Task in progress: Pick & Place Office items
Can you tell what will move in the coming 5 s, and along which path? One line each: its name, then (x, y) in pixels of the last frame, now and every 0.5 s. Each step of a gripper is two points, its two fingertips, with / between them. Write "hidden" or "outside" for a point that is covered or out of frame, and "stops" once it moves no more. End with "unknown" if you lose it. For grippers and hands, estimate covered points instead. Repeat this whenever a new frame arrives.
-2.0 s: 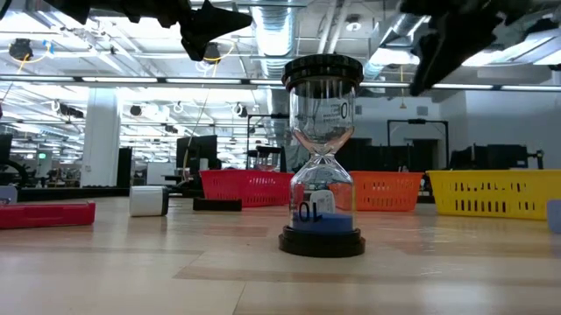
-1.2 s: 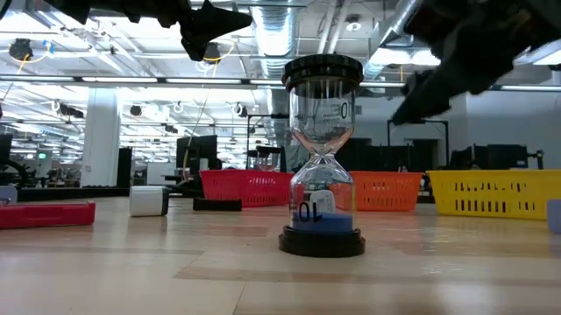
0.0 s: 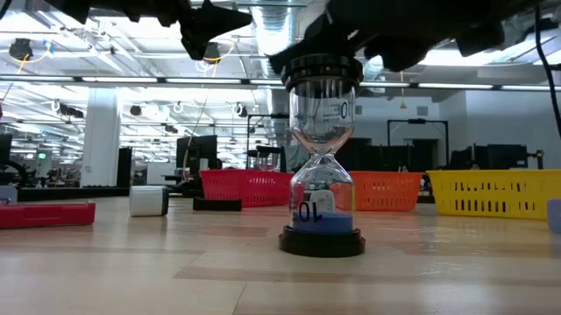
hourglass with blue sand and black caps: (322, 156) (318, 155) (315, 155) (315, 155) (315, 155) (310, 149) (276, 128) (270, 194) (270, 194) (264, 194) (262, 194)
black stapler: (217, 205) (217, 205) (217, 205) (217, 205) (217, 205) (217, 205) (215, 204) (197, 202) stops
robot's left gripper: (250, 18)/outside (250, 18)/outside (250, 18)/outside (250, 18)/outside (251, 18)/outside (251, 17)/outside outside outside stops
robot's right gripper: (326, 21)/(275, 68) (316, 46)/(272, 88) (323, 45)/(276, 89) (331, 54)/(282, 95) (330, 56)/(282, 93) (321, 62)/(280, 94) (277, 54)/(262, 70) (271, 68)/(268, 74) (271, 94)/(273, 111) (262, 166)/(278, 187) (236, 202)/(255, 214)

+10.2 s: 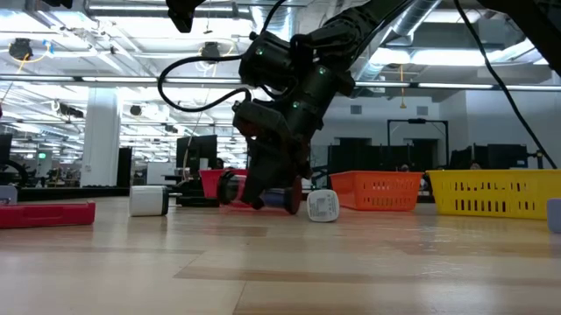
hourglass with blue sand and black caps: (259, 192) (252, 172) (240, 138) (234, 124) (224, 123) (220, 138) (219, 152) (219, 164) (220, 172) (223, 172) (226, 173)
robot's right gripper: (245, 203)/(253, 207) (241, 184)/(248, 189) (222, 134)/(228, 140) (215, 123)/(222, 127) (210, 127)/(218, 129) (212, 135)/(219, 137) (209, 150)/(218, 151) (206, 150)/(222, 151) (207, 140)/(222, 142) (240, 143)/(252, 143) (265, 151)/(276, 146)

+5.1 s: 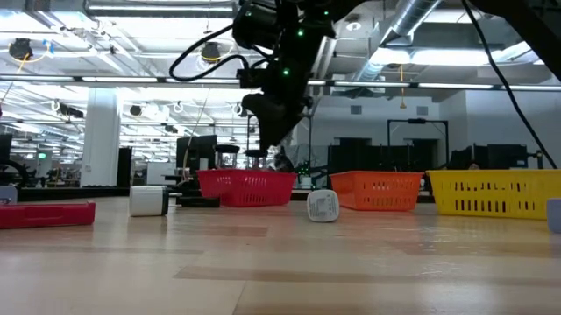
robot's right gripper: (262, 150)/(273, 145) (276, 87)/(285, 87) (333, 35)/(338, 42) outside/(387, 5) outside outside outside (393, 63)/(376, 84) (355, 146)/(326, 142) (343, 198)/(300, 185) (338, 221)/(295, 208)

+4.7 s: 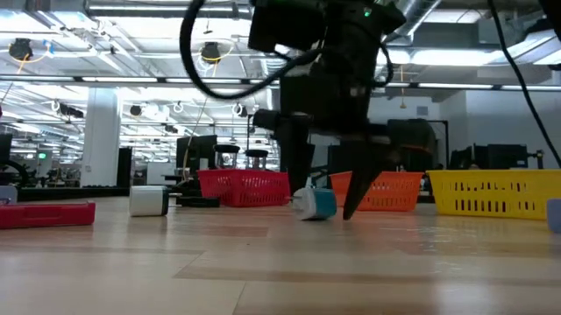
white and teal charger: (314, 204) (312, 204) (309, 205) (311, 204) (331, 184) (351, 153) (359, 164) hidden hidden hidden hidden
robot's right gripper: (342, 217)/(297, 204) (337, 221)/(299, 211) (326, 219)/(297, 211) (322, 215)/(307, 212) (341, 189)/(330, 187) (364, 149)/(358, 147) (371, 166)/(367, 164) (365, 169)/(360, 164) (378, 165)/(372, 162) (391, 125)/(387, 124) (479, 92)/(475, 95)

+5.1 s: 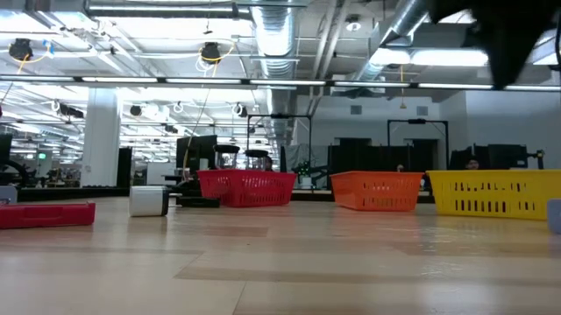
black stapler: (197, 202) (197, 202) (197, 202) (197, 202) (197, 202) (197, 202) (197, 202) (197, 202) (200, 192) (203, 179) (207, 165)
robot's left gripper: outside outside outside outside outside (223, 65)/(226, 49) (184, 147)/(188, 145) (179, 176)/(182, 176) (189, 200)/(192, 207) (195, 206)/(196, 208) (205, 169)/(206, 166)
robot's right gripper: (507, 86)/(500, 90) outside outside (545, 27)/(525, 35) (481, 3)/(467, 12) (393, 84)/(388, 89) (372, 79)/(365, 85) (376, 94)/(369, 97) stops

